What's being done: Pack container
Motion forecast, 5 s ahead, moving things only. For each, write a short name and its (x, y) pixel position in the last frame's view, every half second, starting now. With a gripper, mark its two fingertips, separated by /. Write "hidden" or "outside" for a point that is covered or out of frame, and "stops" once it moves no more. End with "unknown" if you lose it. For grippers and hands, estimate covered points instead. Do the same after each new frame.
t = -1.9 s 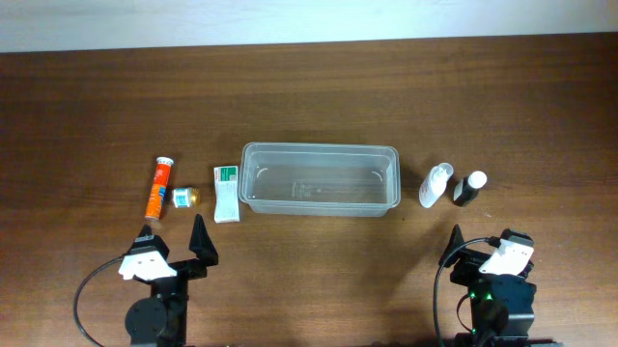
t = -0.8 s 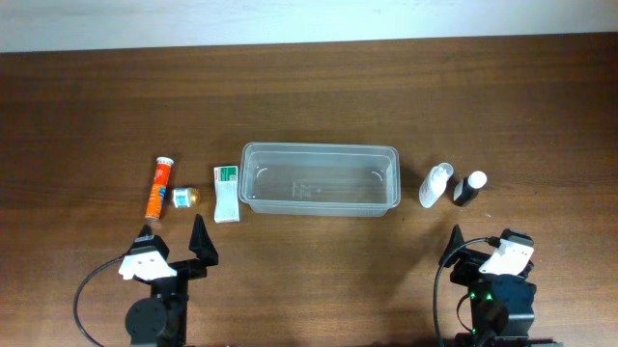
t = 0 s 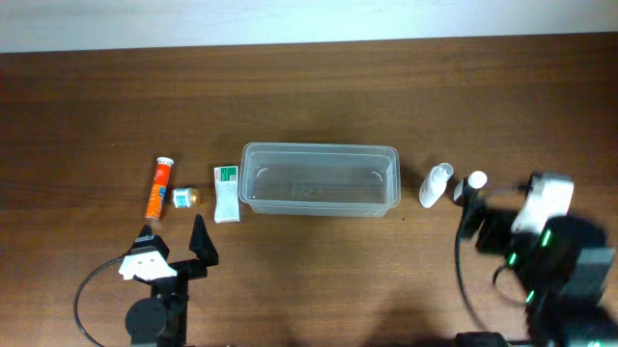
white spray bottle: (436, 185) (436, 185) (436, 185) (429, 167) (422, 148) (396, 163) (371, 187) stops
robot's right gripper: (466, 188)/(524, 196) (436, 134)/(475, 142) (425, 165)/(450, 172) (432, 173)/(442, 176) (439, 155)/(446, 156) (381, 155)/(389, 155) (370, 183)/(377, 184) (372, 180)/(396, 183) (469, 155)/(506, 169) (462, 177)/(487, 186) (462, 177)/(483, 184)

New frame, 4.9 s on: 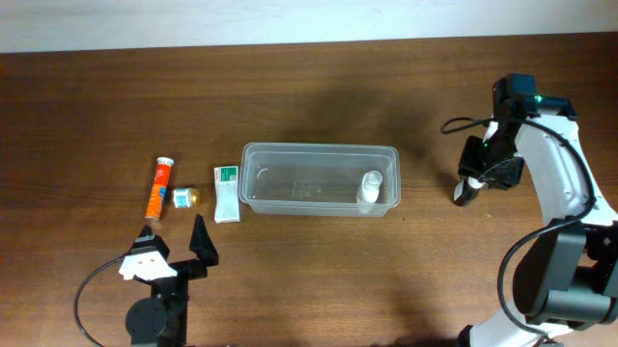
dark bottle with white cap: (469, 189) (468, 191) (421, 147) (361, 159) (338, 186) stops
robot's left gripper: (152, 226)/(199, 217) (152, 226)/(198, 217) (152, 226)/(198, 217) (152, 226)/(198, 217) (152, 226)/(198, 217) (152, 226)/(198, 217) (152, 226)/(198, 217) (152, 226)/(198, 217) (147, 220)/(196, 212) (88, 234)/(139, 204) (85, 186)/(133, 163)
robot's right gripper: (462, 176)/(483, 184) (468, 182)/(473, 184) (437, 127)/(444, 128) (341, 159)/(347, 158) (335, 175)/(340, 174) (337, 182)/(347, 180) (345, 159)/(377, 155) (490, 134)/(542, 161) (520, 137)/(565, 173) stops

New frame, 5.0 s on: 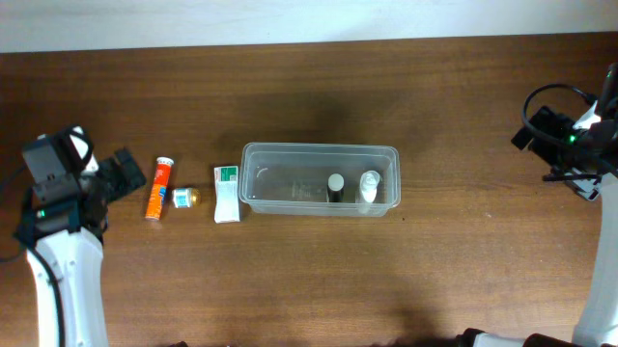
white spray bottle: (367, 189) (367, 189) (367, 189) (367, 189) (367, 189) (367, 189) (367, 189) (367, 189) (367, 187) (376, 179) (382, 173)
dark bottle with white cap: (335, 189) (335, 189) (335, 189) (335, 189) (335, 189) (335, 189) (335, 189) (335, 189) (341, 191) (346, 182) (347, 174)
orange tube with white cap: (159, 189) (159, 189) (159, 189) (151, 188) (153, 168) (155, 149) (280, 147) (329, 155) (341, 168) (342, 165) (341, 158)
clear plastic container: (320, 179) (320, 179) (320, 179) (320, 179) (320, 179) (320, 179) (320, 179) (320, 179) (320, 176) (321, 168) (322, 164)
robot's left gripper: (85, 186)/(133, 163) (113, 191)/(158, 186) (133, 189)/(170, 196) (145, 191)/(156, 193) (128, 153)/(139, 156) (142, 153)/(150, 155) (282, 139)/(288, 148) (325, 148)/(327, 157) (335, 152)/(338, 169) (336, 132)/(346, 168) (288, 119)/(312, 155)

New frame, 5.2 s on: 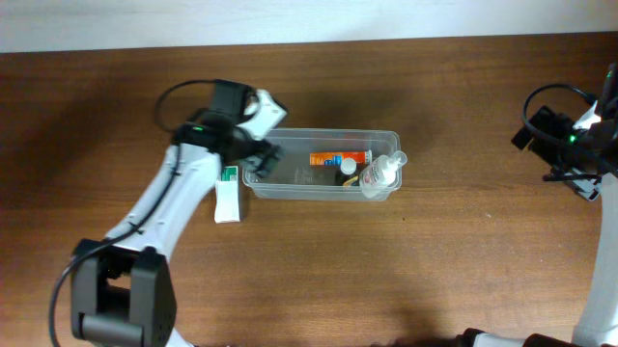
small jar with gold lid: hidden (186, 198) (186, 198) (184, 190) (180, 176) hidden hidden hidden (328, 182) stops
robot's left gripper: (241, 130)/(276, 156) (164, 176)/(199, 170) (172, 200)/(206, 193) (179, 202)/(203, 197) (175, 191)/(197, 186) (254, 148)/(277, 150) (313, 176)/(334, 178) (307, 177)/(342, 180) (248, 137)/(294, 138) (196, 191)/(238, 184) (207, 200)/(234, 195)

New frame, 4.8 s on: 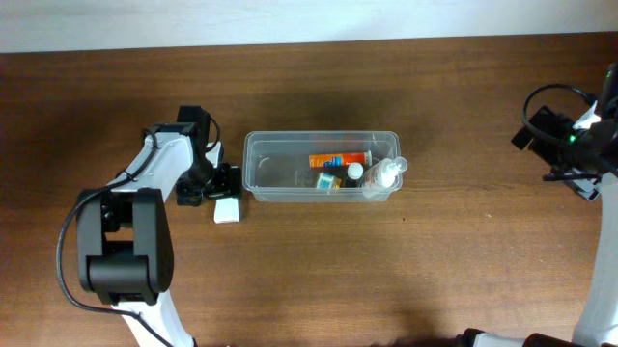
white and green box: (227, 194) (216, 188) (256, 174) (294, 163) (282, 167) stops
robot's left gripper: (203, 202)/(240, 196) (210, 198)/(227, 196) (230, 126)/(247, 129) (288, 155)/(292, 170) (269, 113)/(289, 155) (77, 156)/(146, 161) (124, 218)/(180, 212) (152, 207)/(202, 209) (152, 221)/(204, 226) (176, 225)/(225, 236) (174, 225)/(224, 234)

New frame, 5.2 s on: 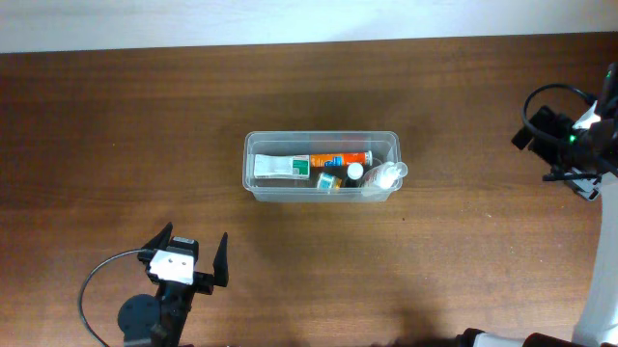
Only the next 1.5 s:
robot's right gripper: (519, 137)/(564, 173) (524, 134)/(588, 155) (460, 227)/(510, 238) (447, 237)/(494, 245)

